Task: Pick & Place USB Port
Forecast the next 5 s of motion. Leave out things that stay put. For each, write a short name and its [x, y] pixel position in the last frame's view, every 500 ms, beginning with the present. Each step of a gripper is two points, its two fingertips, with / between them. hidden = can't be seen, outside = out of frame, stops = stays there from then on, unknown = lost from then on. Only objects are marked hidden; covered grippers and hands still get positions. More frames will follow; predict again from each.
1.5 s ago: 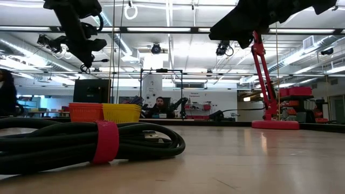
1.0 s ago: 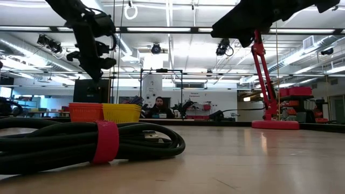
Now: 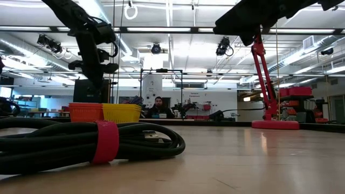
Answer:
coiled black cable with red strap: [86, 145] [86, 145] [86, 145] [86, 145] [86, 145] [86, 145] [86, 145] [86, 145] [85, 145] [82, 145] [102, 138]
robot's left gripper: [98, 86]/[100, 86] [97, 98]/[98, 98] [91, 99]/[100, 100] [105, 85]/[112, 84] [101, 68]/[107, 60] [95, 69]/[102, 53] [72, 112]/[81, 93] [65, 114]/[79, 87] [66, 132]/[82, 102] [59, 163]/[75, 147] [90, 154]/[92, 152]
robot's right gripper: [217, 25]/[215, 31] [217, 25]/[215, 31] [217, 25]/[215, 30] [217, 25]/[215, 31] [215, 30]/[214, 35] [216, 33]/[215, 37] [218, 36]/[216, 40] [219, 37]/[217, 41] [219, 38]/[217, 41] [220, 40]/[218, 43] [220, 41]/[218, 44]

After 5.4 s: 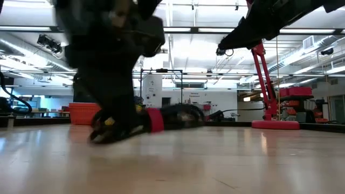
coiled black cable with red strap: [146, 122] [113, 64] [93, 43] [89, 59] [90, 75] [90, 85] hidden hidden hidden hidden hidden
robot's left gripper: [132, 130]/[135, 128] [102, 62]/[103, 62] [82, 46]/[84, 47] [84, 63]/[86, 63] [87, 84]/[88, 84] [87, 91]/[88, 91] [89, 104]/[92, 105] [93, 102]/[98, 102] [93, 103]/[99, 103] [96, 103]/[106, 102] [126, 85]/[133, 77]
robot's right gripper: [222, 45]/[220, 47] [223, 46]/[221, 49] [222, 45]/[220, 48] [220, 44]/[219, 47] [223, 50]/[221, 53] [222, 48]/[221, 52] [224, 42]/[221, 47] [223, 41]/[221, 46] [222, 42]/[220, 47] [222, 42]/[220, 47] [240, 9]/[236, 15]

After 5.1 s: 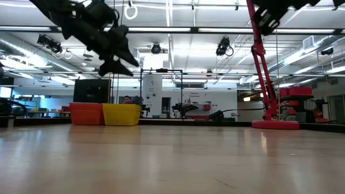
short bundled black USB cable: hidden hidden hidden hidden hidden hidden hidden hidden [342, 137] [290, 108] [225, 72]
robot's left gripper: [132, 77]/[137, 68] [138, 62]/[143, 51] [139, 54]/[143, 43] [139, 53]/[142, 43] [139, 53]/[142, 43] [138, 54]/[142, 43] [138, 54]/[142, 44] [138, 55]/[141, 45] stops
robot's right gripper: outside/[248, 4] outside outside outside outside outside outside outside outside [296, 116]/[296, 116] [204, 69]/[204, 69]

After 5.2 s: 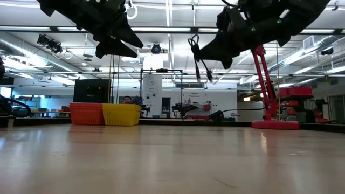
short bundled black USB cable: [198, 58] [194, 30] [192, 21] [192, 21] [192, 21] [189, 22] [184, 22] [179, 23] [151, 35] [118, 49] [100, 59]
robot's left gripper: [137, 56]/[142, 47] [165, 37]/[168, 23] [177, 36]/[181, 22] [184, 34]/[187, 19] [189, 29]/[192, 13] [206, 40]/[209, 30] [208, 36]/[209, 34] [196, 39]/[197, 37] [155, 45]/[156, 44] [116, 55]/[118, 56] [101, 64]/[103, 65]
robot's right gripper: [196, 58]/[196, 58] [191, 25]/[191, 25] [191, 16]/[191, 16] [191, 13]/[191, 13] [191, 15]/[191, 15] [191, 17]/[191, 17] [191, 17]/[191, 18] [191, 16]/[190, 20] [193, 15]/[190, 23] [193, 16]/[190, 24] [193, 18]/[191, 27]

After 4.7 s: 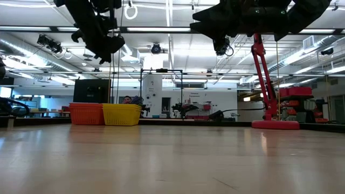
short bundled black USB cable: [105, 54] [97, 61] [94, 69] [94, 77] [92, 95] [91, 101] hidden hidden hidden hidden hidden
robot's left gripper: [109, 60]/[110, 61] [97, 67]/[99, 67] [93, 71]/[95, 72] [94, 79]/[96, 79] [91, 97]/[93, 97] [93, 99]/[95, 99] [91, 100]/[98, 99] [93, 100]/[102, 99] [122, 88]/[128, 83] [141, 71]/[143, 64] [147, 32]/[142, 19]

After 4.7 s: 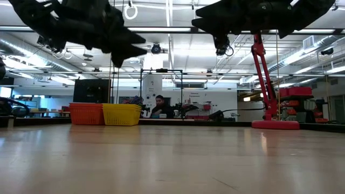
robot's left gripper: [147, 55]/[146, 45] [145, 23]/[140, 11] [129, 30]/[123, 20] [113, 42]/[110, 37] [98, 58]/[97, 54] [92, 58]/[89, 53] [86, 46]/[77, 37] [87, 37]/[79, 26] [87, 37]/[79, 26] [88, 44]/[79, 34] [88, 44]/[79, 34]
robot's right gripper: [197, 13]/[193, 22] [194, 21]/[191, 28] [220, 22]/[216, 30] [248, 29]/[244, 36] [254, 37]/[249, 44] [254, 42]/[250, 49] [256, 46]/[251, 52] [256, 60]/[252, 65] [258, 56]/[254, 61] [270, 19]/[264, 27] outside/[278, 6]

